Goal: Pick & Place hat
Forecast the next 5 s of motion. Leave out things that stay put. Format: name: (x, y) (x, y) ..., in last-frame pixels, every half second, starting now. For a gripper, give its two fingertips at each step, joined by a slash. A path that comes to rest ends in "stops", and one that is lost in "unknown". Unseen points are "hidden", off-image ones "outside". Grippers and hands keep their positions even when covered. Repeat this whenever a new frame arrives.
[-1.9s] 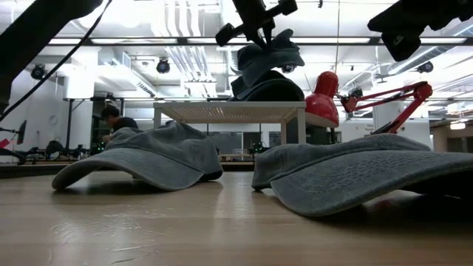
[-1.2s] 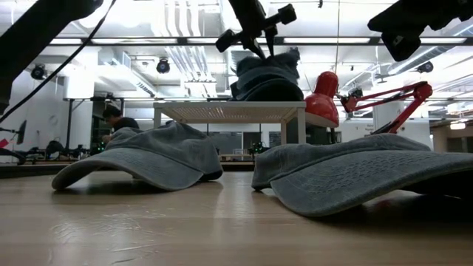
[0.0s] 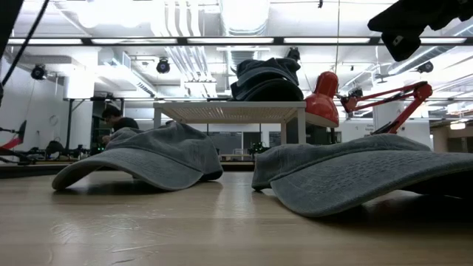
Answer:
grey-green baseball cap: (142, 157) (142, 157) (142, 157) (141, 157) (136, 157) (134, 156) (138, 91) (162, 35) (195, 32) (193, 51) (190, 66)
robot's left gripper: outside (169, 34)/(183, 29) (155, 86)/(173, 83) (136, 109)/(174, 107) (132, 156)/(173, 154) (146, 166)/(158, 165) (173, 112)/(173, 112) outside (196, 13)/(196, 13) (190, 38)/(190, 38) (190, 52)/(190, 52)

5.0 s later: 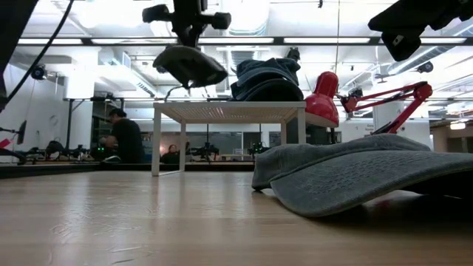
grey-green baseball cap: (190, 66) (197, 83) (202, 87) (200, 89) stops
robot's left gripper: (190, 52)/(190, 52) (197, 69)/(197, 69) (203, 74)/(203, 74) (202, 80)/(202, 80) (201, 81)/(203, 81) (199, 80)/(208, 79) (200, 77)/(209, 76) (203, 86)/(212, 85) (206, 79)/(215, 78) (208, 61)/(216, 59) (179, 31)/(190, 26)

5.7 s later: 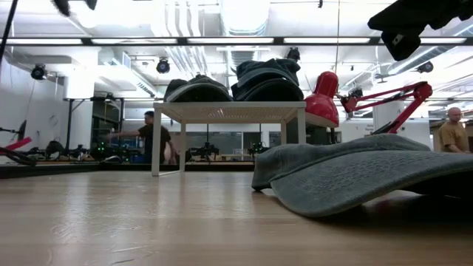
robot's left gripper: (78, 13)/(99, 8) (51, 64)/(76, 60) (48, 78)/(72, 73) (51, 78)/(76, 72) (32, 78)/(81, 68) outside/(58, 73) outside outside outside outside outside

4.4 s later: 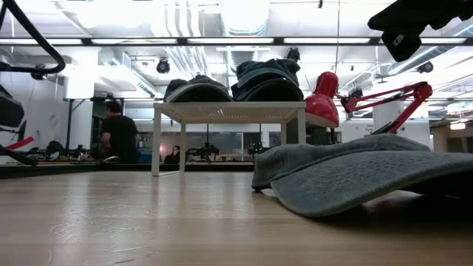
grey baseball cap: hidden (7, 169) (35, 97) (71, 37) (135, 21) (182, 9) (203, 11) (209, 38) (203, 54) (202, 64) (203, 72)
robot's left gripper: outside outside outside (110, 1)/(110, 1) outside outside outside (207, 28)/(207, 28) (202, 46)/(202, 46) (201, 54)/(201, 54) (208, 72)/(209, 71)

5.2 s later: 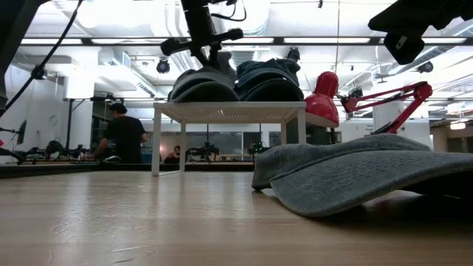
robot's left gripper: (210, 71)/(211, 71) (210, 72)/(214, 70) (205, 62)/(214, 58) (207, 35)/(216, 28) (198, 6)/outside outside outside (116, 10)/outside (109, 27)/(110, 15) (108, 31)/(109, 20) (108, 31)/(109, 20)
robot's right gripper: (370, 25)/(370, 26) (371, 25)/(370, 26) (371, 25)/(370, 26) (371, 25)/(370, 26) (383, 17)/(383, 17) (386, 30)/(385, 31) (415, 56)/(414, 57) (397, 81)/(397, 81) (412, 90)/(412, 91) (416, 99)/(417, 99) (425, 105)/(427, 106)

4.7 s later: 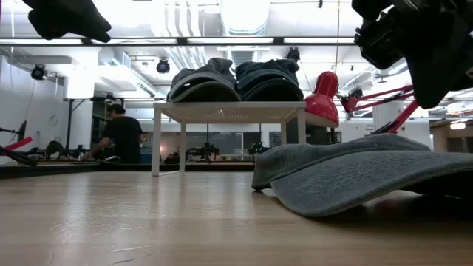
grey baseball cap: (368, 174) (368, 174) (368, 174) (368, 174) (368, 174) (368, 174) (367, 174) (360, 176) (353, 178) (349, 178) (347, 177)
robot's right gripper: (424, 105)/(425, 106) (423, 103)/(427, 107) (412, 96)/(415, 100) (408, 77)/(415, 86) (397, 69)/(432, 104) (367, 65)/(419, 101) (344, 72)/(403, 105) (334, 155)/(405, 178) (325, 196)/(395, 208) (295, 175)/(346, 185) (312, 183)/(354, 190)

